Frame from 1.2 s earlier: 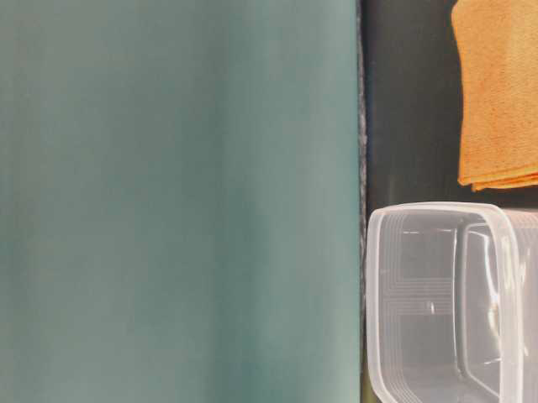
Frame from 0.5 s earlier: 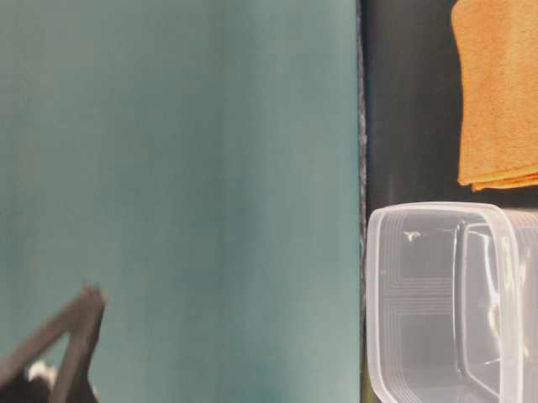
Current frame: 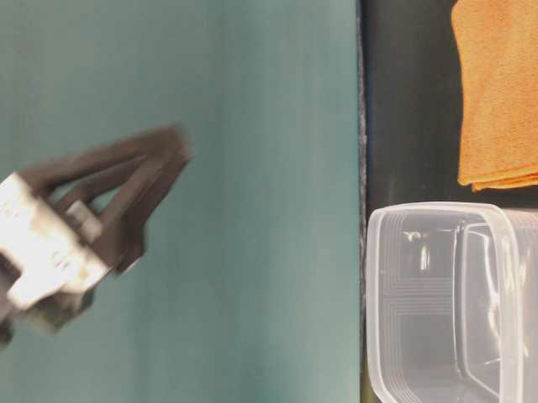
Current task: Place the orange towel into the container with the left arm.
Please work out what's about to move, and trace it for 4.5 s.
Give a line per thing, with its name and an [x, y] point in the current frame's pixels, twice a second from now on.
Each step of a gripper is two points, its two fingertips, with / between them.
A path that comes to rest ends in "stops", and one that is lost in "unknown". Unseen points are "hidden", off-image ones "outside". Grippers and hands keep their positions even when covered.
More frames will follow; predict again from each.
orange towel: [501, 92] [501, 92] [501, 92] [512, 87] [498, 80] [323, 151] [314, 242] [363, 317] [423, 315] [482, 312]
black robot gripper: [178, 128]/[189, 153] [347, 81]/[354, 102] [514, 36]/[517, 52] [529, 55]/[530, 71] [500, 54]/[501, 70] [307, 154]/[309, 169] [294, 248]/[297, 263] [321, 317]/[323, 334] [241, 317]/[242, 345] [162, 317]/[162, 355]

